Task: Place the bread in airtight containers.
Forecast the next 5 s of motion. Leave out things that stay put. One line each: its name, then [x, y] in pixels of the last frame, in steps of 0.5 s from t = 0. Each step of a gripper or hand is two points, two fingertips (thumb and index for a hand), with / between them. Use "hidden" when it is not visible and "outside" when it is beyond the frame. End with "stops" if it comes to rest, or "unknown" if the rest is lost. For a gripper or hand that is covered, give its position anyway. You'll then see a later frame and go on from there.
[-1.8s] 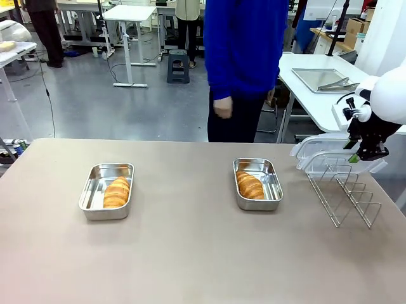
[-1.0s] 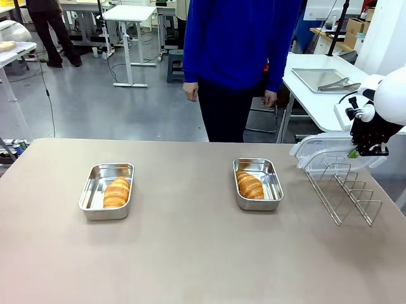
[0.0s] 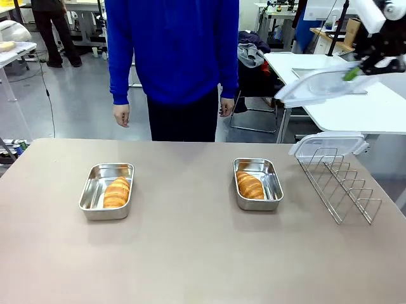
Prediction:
clear plastic snap lid: [327, 84] [308, 87] [289, 90] [274, 92] [274, 92] [274, 92] [267, 95] [211, 111] [153, 119] [124, 145] [107, 186]
human hand on the left: [128, 122]/[127, 127] [157, 119]/[154, 124] [187, 116]/[181, 120] [219, 111]/[214, 115] [254, 99]/[256, 108] [254, 99]/[255, 107] [245, 101]/[248, 110] [186, 110]/[182, 120] [131, 115]/[119, 123] [105, 142]/[89, 152] [88, 182]/[69, 200]
human hand on the right: [222, 113]/[223, 117] [241, 104]/[241, 112] [261, 95]/[259, 107] [278, 86]/[274, 101] [285, 81]/[280, 94] [285, 80]/[280, 93] [281, 82]/[279, 93] [238, 103]/[240, 115] [183, 115]/[185, 134] [154, 139]/[156, 157] [137, 177]/[141, 189]
robot's right gripper: [340, 72]/[344, 79] [289, 80]/[292, 87] [284, 85]/[288, 91] [284, 85]/[288, 91] [284, 85]/[288, 91] [284, 84]/[288, 91] [286, 78]/[294, 92] [329, 36]/[335, 64] [400, 50]/[403, 70] outside outside

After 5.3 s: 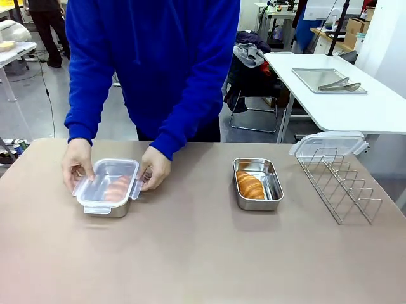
clear plastic snap lid: [329, 145] [329, 145] [329, 145] [329, 145] [329, 145] [329, 144] [331, 138] [335, 119] [334, 79] [299, 94] [294, 103]
human hand on the left: [93, 178]/[74, 193] [94, 178]/[79, 184] [93, 179]/[81, 186] [106, 163]/[97, 168] [114, 158]/[106, 162] [114, 159]/[105, 161] [125, 145]/[117, 149] [139, 130]/[134, 136] [142, 140]/[137, 145] [161, 136]/[156, 142] [200, 120]/[195, 125]
human hand on the right: [138, 177]/[141, 189] [134, 182]/[138, 187] [132, 179]/[134, 191] [100, 186]/[101, 200] [94, 194]/[93, 210] [95, 195]/[92, 212] [150, 161]/[150, 172] [224, 116]/[226, 120] outside [233, 121]/[233, 126] [259, 110]/[250, 115]
robot's right gripper: outside [396, 74]/[394, 96] [341, 94]/[343, 119] [339, 117]/[346, 140] [336, 126]/[342, 146] [335, 132]/[339, 144] [337, 133]/[339, 138] [350, 111]/[351, 116] [352, 61]/[354, 69] [313, 91]/[316, 99] [305, 93]/[308, 101]

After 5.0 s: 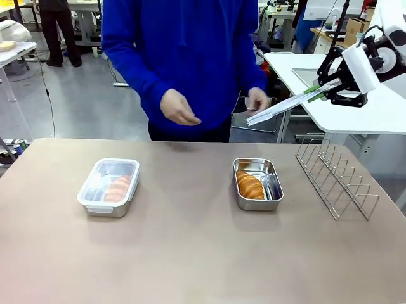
clear plastic snap lid: [294, 103] [294, 104] [294, 105] [294, 105] [284, 113] [273, 135] [266, 163] [260, 179] stops
human hand on the left: [200, 120]/[195, 125] [230, 118]/[229, 125] [259, 115]/[263, 125] [265, 114]/[271, 125] [263, 122]/[268, 134] [263, 144]/[270, 159] [267, 173]/[276, 191] [268, 191]/[277, 208] [265, 191]/[272, 206] [257, 187]/[261, 201] [235, 170]/[231, 180]
human hand on the right: [259, 110]/[250, 115] [282, 102]/[272, 108] [304, 94]/[294, 102] [309, 92]/[298, 101] [297, 99]/[297, 104] [281, 117]/[287, 120] [265, 141]/[273, 142] [256, 155]/[263, 156] [255, 155]/[263, 156] [258, 160]/[267, 161] [274, 172]/[284, 180]
robot's right gripper: [305, 93]/[308, 101] [304, 98]/[308, 105] [305, 98]/[309, 105] [305, 97]/[309, 105] [308, 87]/[318, 108] [358, 46]/[367, 79] outside outside stops

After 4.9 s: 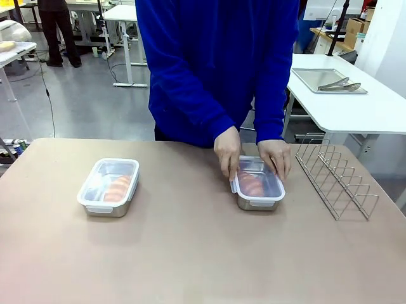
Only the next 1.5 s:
human hand on the left: [237, 171]/[232, 181] [231, 164]/[226, 179] [183, 148]/[178, 157] [154, 139]/[149, 144]
human hand on the right: [274, 172]/[282, 181] [271, 168]/[289, 179] [248, 141]/[255, 148] [234, 124]/[235, 129]

